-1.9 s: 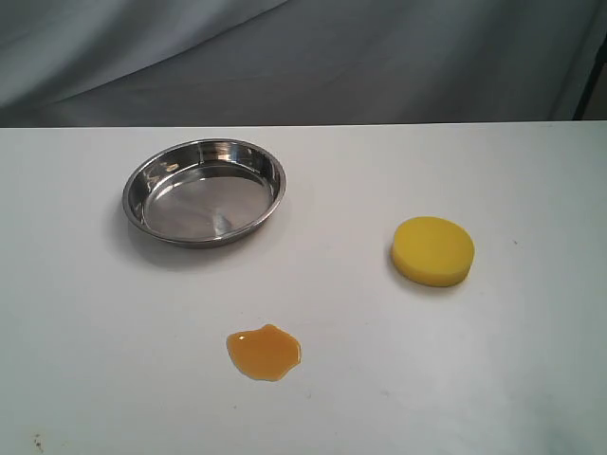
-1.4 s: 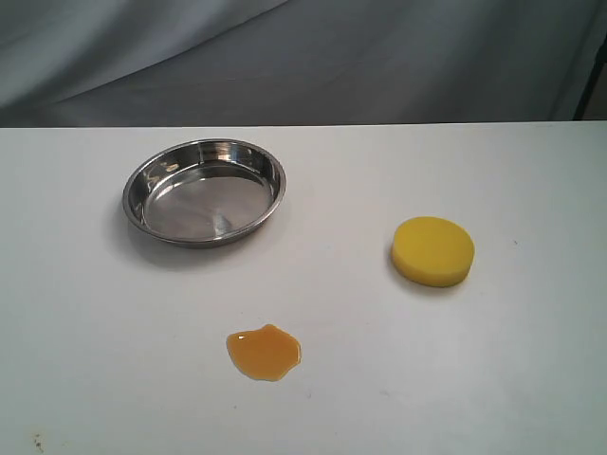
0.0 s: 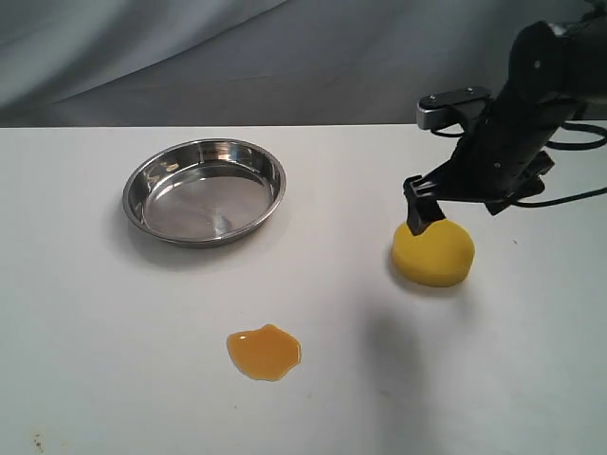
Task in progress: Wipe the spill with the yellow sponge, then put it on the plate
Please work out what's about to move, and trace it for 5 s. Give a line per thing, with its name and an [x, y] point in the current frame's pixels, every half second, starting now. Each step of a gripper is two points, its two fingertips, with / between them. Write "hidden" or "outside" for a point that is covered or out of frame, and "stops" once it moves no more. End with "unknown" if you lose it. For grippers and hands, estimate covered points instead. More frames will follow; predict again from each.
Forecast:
round yellow sponge: [432, 251] [432, 251] [426, 257] [390, 275] [334, 300] [286, 326] [273, 353] [271, 353] [263, 340] [255, 326] [249, 335]
robot's right gripper: [413, 229]/[484, 211] [398, 242]/[465, 228] [435, 244]/[436, 244] [440, 221]/[441, 221] [393, 215]/[393, 215] [301, 295]/[301, 295] [296, 328]/[296, 328] [295, 336]/[296, 336] [295, 336]/[296, 336] [285, 309]/[286, 309] [279, 327]/[280, 327]

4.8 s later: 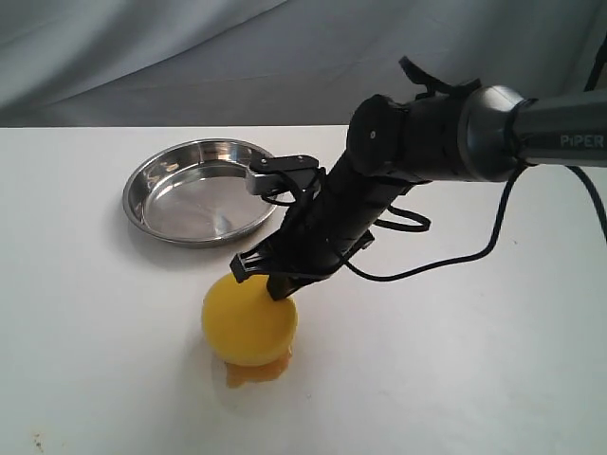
round yellow sponge: [249, 318] [248, 359] [248, 359] [249, 362] [249, 363] [249, 363] [249, 365] [248, 363] [246, 356] [243, 346] [241, 337]
robot's right gripper: [274, 293]/[274, 292] [258, 332]/[304, 317] [245, 320]/[250, 317] [260, 362]/[260, 362] [257, 359]/[257, 359] [230, 361]/[271, 329] [231, 392]/[272, 357] [192, 338]/[255, 289] [247, 352]/[299, 318] [267, 359]/[273, 355] [246, 300]/[249, 298]

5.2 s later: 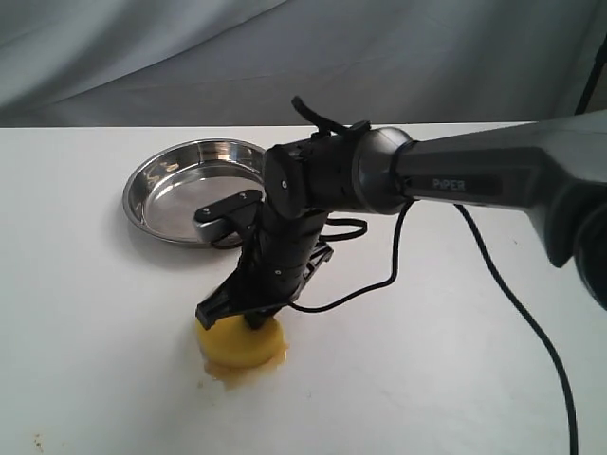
round yellow sponge: [240, 333] [255, 332] [271, 331] [270, 329] [247, 336] [228, 361] [230, 381] [251, 375] [266, 365] [254, 352] [264, 358]
robot's right gripper: [253, 326]/[256, 325] [257, 358]/[260, 356] [270, 286]/[273, 285] [297, 334]/[300, 333] [252, 320]/[255, 318] [237, 356]/[240, 354] [236, 384]/[239, 382] [268, 385]/[270, 383] [283, 349]/[285, 347] [232, 341]/[235, 339] [279, 330]/[281, 328]

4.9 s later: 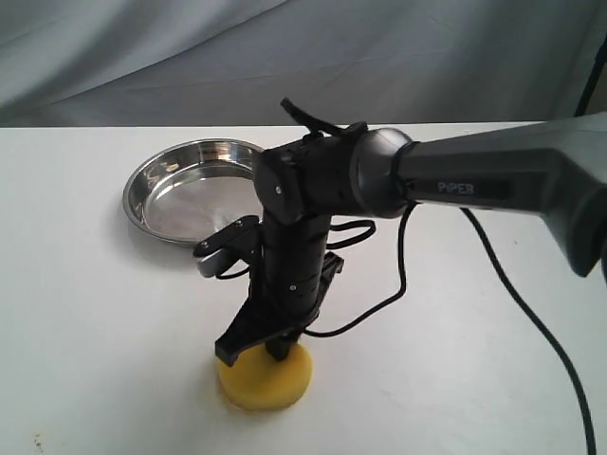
round yellow sponge: [265, 372] [261, 339] [258, 351] [246, 346] [216, 335] [177, 323] [196, 375] [234, 370] [255, 358] [256, 359] [243, 356]
robot's right gripper: [278, 352]/[280, 349] [274, 335]/[279, 331] [246, 306]/[296, 265] [219, 422]/[257, 365] [240, 376]/[242, 373] [166, 328]/[169, 327] [197, 394]/[209, 393] [246, 342]/[285, 340] [252, 360]/[285, 333] [267, 365]/[275, 355] [261, 331]/[261, 330]

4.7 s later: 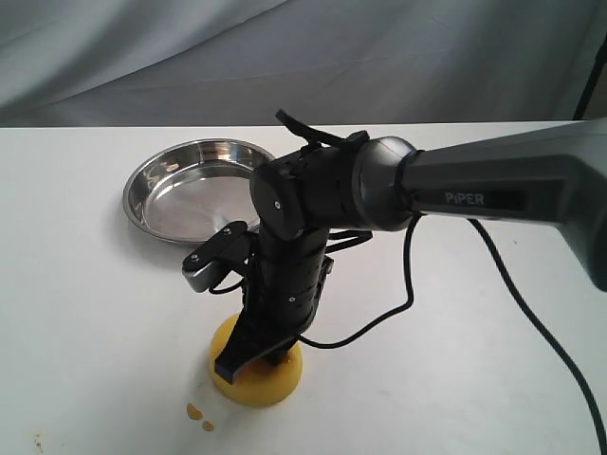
round yellow sponge: [255, 359] [235, 354] [235, 354] [247, 354] [241, 380] [220, 402] [169, 388] [186, 396] [199, 426] [250, 402] [220, 392]
robot's right gripper: [272, 360]/[272, 359] [259, 323]/[271, 311] [241, 320]/[277, 290] [259, 335]/[260, 333] [294, 360]/[296, 359] [224, 398]/[226, 396] [195, 365]/[197, 363] [259, 322]/[261, 321] [198, 421]/[199, 419] [276, 394]/[278, 392] [234, 323]/[236, 322]

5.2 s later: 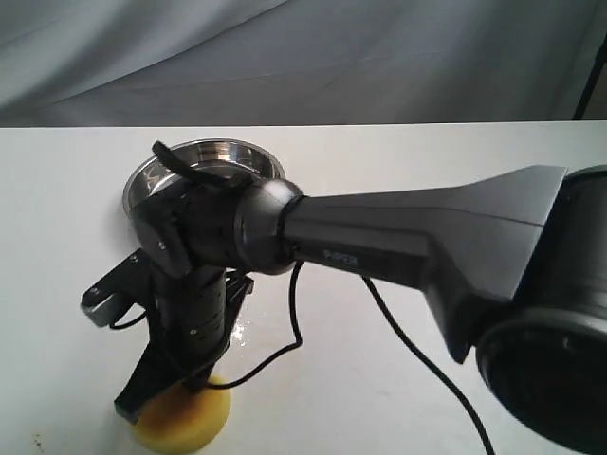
round yellow sponge: [180, 409] [239, 392] [297, 375] [285, 391] [272, 406] [257, 385] [229, 220] [210, 137] [232, 178] [238, 189] [238, 189]
robot's right gripper: [191, 389]/[193, 387] outside [315, 361]/[316, 360] [210, 347]/[212, 345] [208, 434]/[209, 432] [311, 339]/[312, 337] [300, 158]/[302, 158] [229, 140]/[230, 140] [206, 160]/[255, 150] [252, 149]/[253, 149] [331, 183]/[331, 183]

